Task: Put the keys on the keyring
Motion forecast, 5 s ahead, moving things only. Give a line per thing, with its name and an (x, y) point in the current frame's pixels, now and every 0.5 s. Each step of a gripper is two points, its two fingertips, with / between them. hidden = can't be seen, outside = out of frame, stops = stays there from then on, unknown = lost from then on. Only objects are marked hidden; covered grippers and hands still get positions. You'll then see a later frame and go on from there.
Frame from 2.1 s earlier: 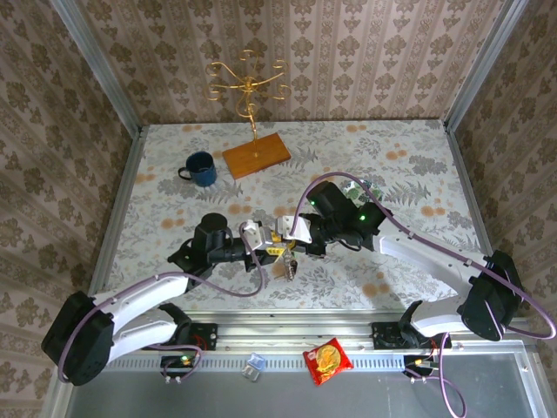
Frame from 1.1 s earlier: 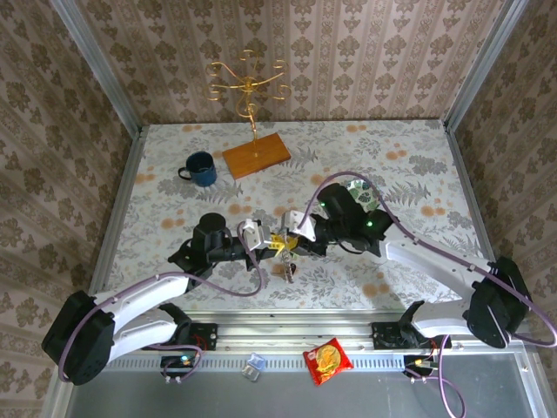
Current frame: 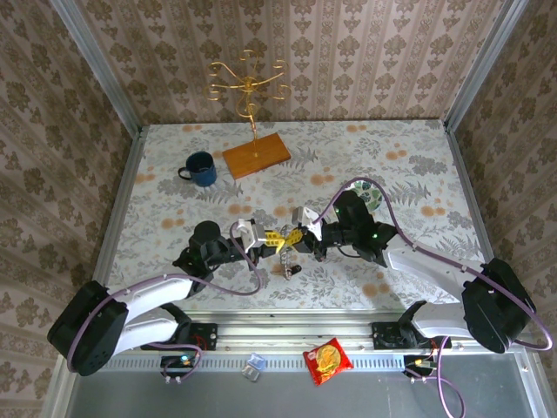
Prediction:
robot's right gripper: (287, 241)/(287, 241) (287, 242)/(287, 241) (287, 244)/(287, 238) (290, 244)/(291, 237) (288, 240)/(288, 240) (288, 241)/(288, 241) (289, 245)/(289, 238) (297, 251)/(299, 241) (296, 249)/(298, 238) (292, 245)/(294, 234) (289, 235)/(290, 232)

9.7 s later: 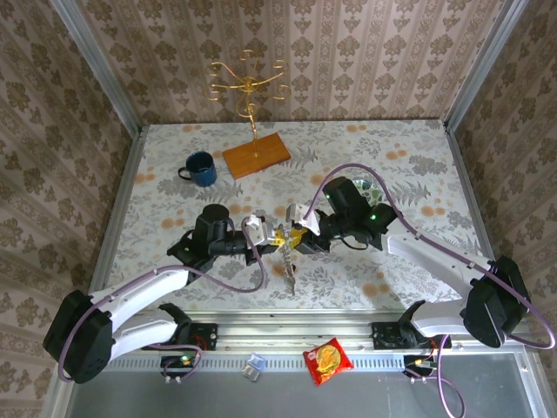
key with black tag: (293, 275) (293, 274) (293, 274) (290, 274) (285, 275) stops

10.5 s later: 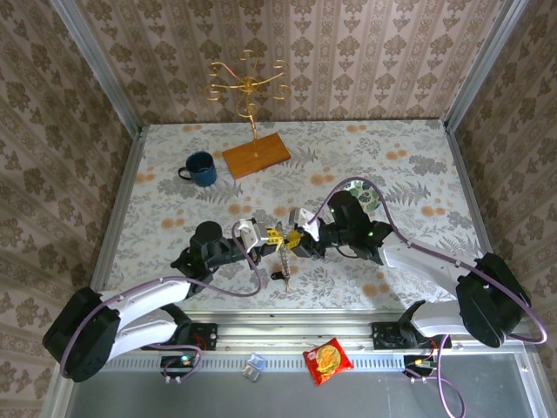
large metal keyring disc: (284, 250) (281, 247) (281, 249) (285, 253) (283, 252) (283, 251) (266, 243) (253, 236) (277, 246) (290, 253) (292, 253)
key with black tag: (279, 278) (276, 275) (271, 278) (279, 280) (272, 279) (268, 279) (259, 272) (248, 265) (252, 265) (258, 265) (259, 266)
key with green tag: (286, 246) (284, 244) (285, 246) (288, 247) (286, 248) (287, 247) (271, 237) (261, 233) (303, 249) (325, 257) (327, 258)
robot's left gripper: (283, 237)/(283, 237) (284, 233)/(284, 233) (285, 237)/(285, 238) (283, 240)/(283, 240) (283, 240)/(283, 241) (281, 235)/(284, 242) (233, 202)/(256, 220) (168, 202)/(197, 201) (173, 207)/(208, 206) (164, 211)/(198, 208) (150, 212)/(183, 207)
robot's right gripper: (286, 246)/(287, 240) (285, 240)/(285, 238) (286, 244)/(286, 243) (293, 242)/(293, 242) (286, 246)/(286, 246) (287, 244)/(287, 244) (288, 227)/(288, 226) (251, 222)/(252, 222) (307, 248)/(307, 248) (329, 253)/(333, 242) (362, 208)/(376, 202)

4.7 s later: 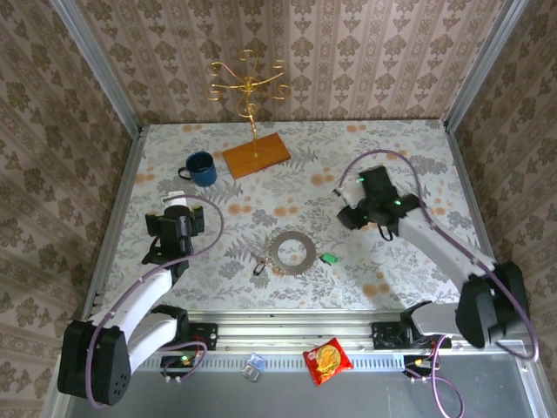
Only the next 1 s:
robot's right gripper: (341, 215)/(352, 205) (373, 206)/(386, 204) (370, 196)/(388, 194)

